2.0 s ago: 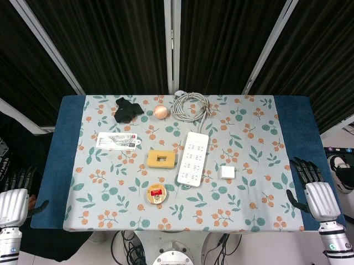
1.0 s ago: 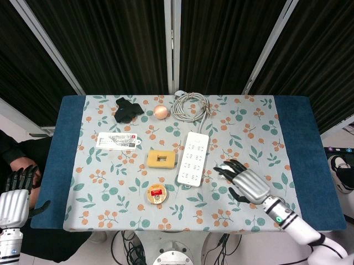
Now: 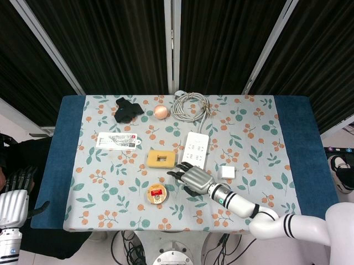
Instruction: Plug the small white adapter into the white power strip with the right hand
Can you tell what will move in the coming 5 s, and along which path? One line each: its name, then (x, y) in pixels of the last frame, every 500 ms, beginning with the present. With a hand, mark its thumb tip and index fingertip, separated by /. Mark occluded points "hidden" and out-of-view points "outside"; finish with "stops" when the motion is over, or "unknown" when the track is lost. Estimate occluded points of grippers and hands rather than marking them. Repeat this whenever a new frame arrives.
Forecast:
small white adapter: (227, 172) (227, 172) (227, 172) (227, 172) (227, 172) (227, 172) (228, 171) (231, 168) (234, 164) (233, 157) (234, 159)
white power strip: (194, 159) (201, 160) stops
right robot hand: (184, 187)/(167, 173) (193, 186)/(176, 171) (213, 184)/(200, 156) (225, 183)/(219, 163) (229, 181)/(226, 166) (229, 179)/(227, 166) (229, 178)/(227, 165) (233, 174)/(232, 164) (237, 168)/(235, 160) (237, 160)/(233, 153) (238, 163)/(233, 155)

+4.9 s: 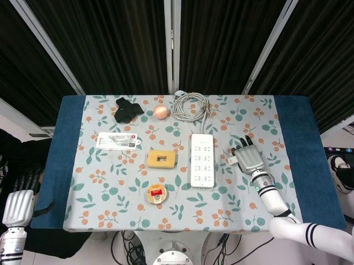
small white adapter: (235, 160) (234, 159) (232, 159) (227, 157) (223, 155) (224, 154) (232, 156) (236, 157) stops
right robot hand: (238, 163)/(233, 155) (236, 162)/(231, 154) (233, 161)/(228, 153) (228, 160)/(225, 152) (225, 159)/(225, 151) (226, 158)/(228, 150) (234, 159)/(235, 151) (239, 161)/(240, 152) (241, 159)/(238, 150) (243, 162)/(237, 144) (239, 160)/(235, 149)

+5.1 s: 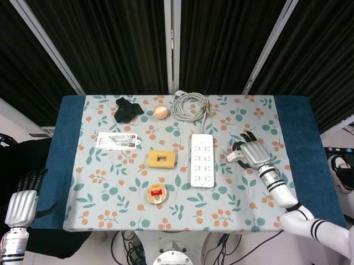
small white adapter: (236, 156) (232, 152) (224, 148) (213, 146) (208, 146) (206, 146) (204, 146) stops
right robot hand: (238, 160)/(234, 150) (233, 156)/(231, 147) (226, 152)/(223, 143) (216, 151)/(213, 141) (211, 150)/(208, 141) (208, 150)/(205, 141) (207, 150)/(204, 141) (205, 150)/(202, 141) stops

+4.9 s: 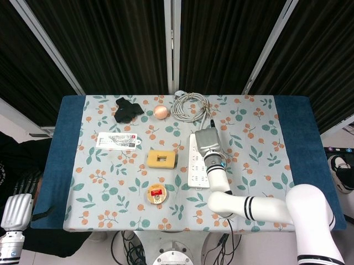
right robot hand: (205, 151)/(201, 140) (206, 152)/(199, 136) (209, 152)/(204, 130) (199, 144)/(197, 135) (192, 139)/(192, 136) (186, 139)/(185, 137) (182, 141)/(181, 139) (179, 143)/(177, 141) (179, 142)/(178, 141) (182, 139)/(182, 138) (203, 142)/(200, 138)

